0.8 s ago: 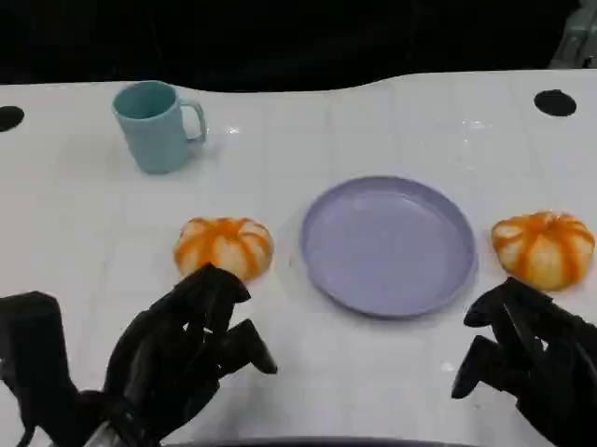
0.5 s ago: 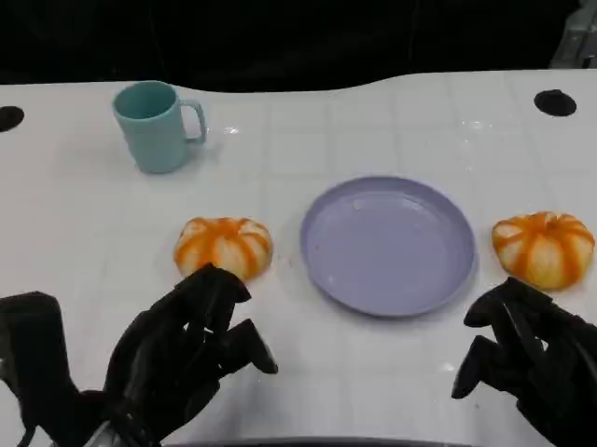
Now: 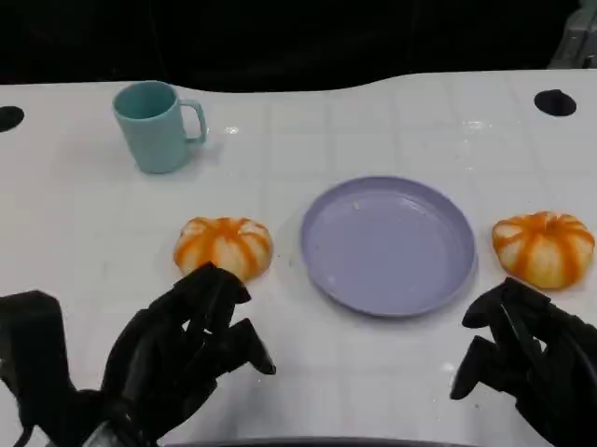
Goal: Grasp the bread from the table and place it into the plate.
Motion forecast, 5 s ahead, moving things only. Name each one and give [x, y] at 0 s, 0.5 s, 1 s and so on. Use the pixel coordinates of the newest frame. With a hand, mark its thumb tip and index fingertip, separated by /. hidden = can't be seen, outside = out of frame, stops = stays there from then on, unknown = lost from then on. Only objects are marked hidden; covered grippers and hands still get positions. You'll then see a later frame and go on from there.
orange-striped bread bun: [224, 254] [224, 254] [224, 254] [224, 254] [224, 254] [224, 254] [227, 253] [233, 251] [249, 218] [297, 183] [358, 177]
left robot hand: [271, 371]/[247, 298] [269, 310]/[278, 251] [249, 327]/[269, 217] [224, 321]/[271, 215] [221, 309]/[263, 219] [218, 298]/[255, 222] [218, 288]/[251, 224] [224, 282]/[254, 222] [237, 249]/[270, 192] [283, 215]/[319, 162] [344, 209]/[378, 156]

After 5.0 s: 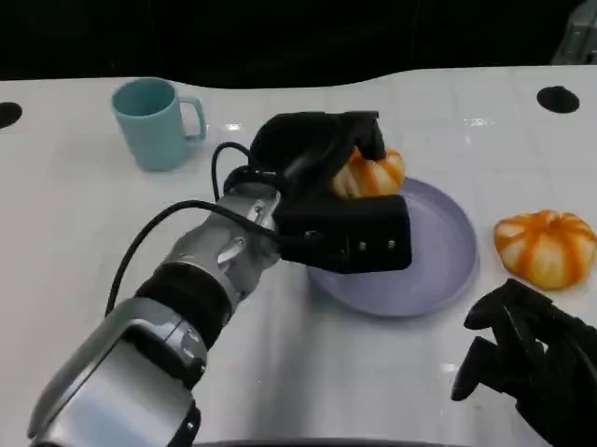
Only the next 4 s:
orange-striped bread bun: [358, 177] [383, 203] hidden [383, 270] stops
left robot hand: [344, 209]/[378, 156] [367, 232]/[401, 183] [377, 250]/[421, 196] [381, 237]/[415, 190] [380, 227]/[404, 173] [370, 229]/[381, 168] [322, 282]/[311, 215] [287, 343]/[257, 270] [283, 370]/[252, 294]

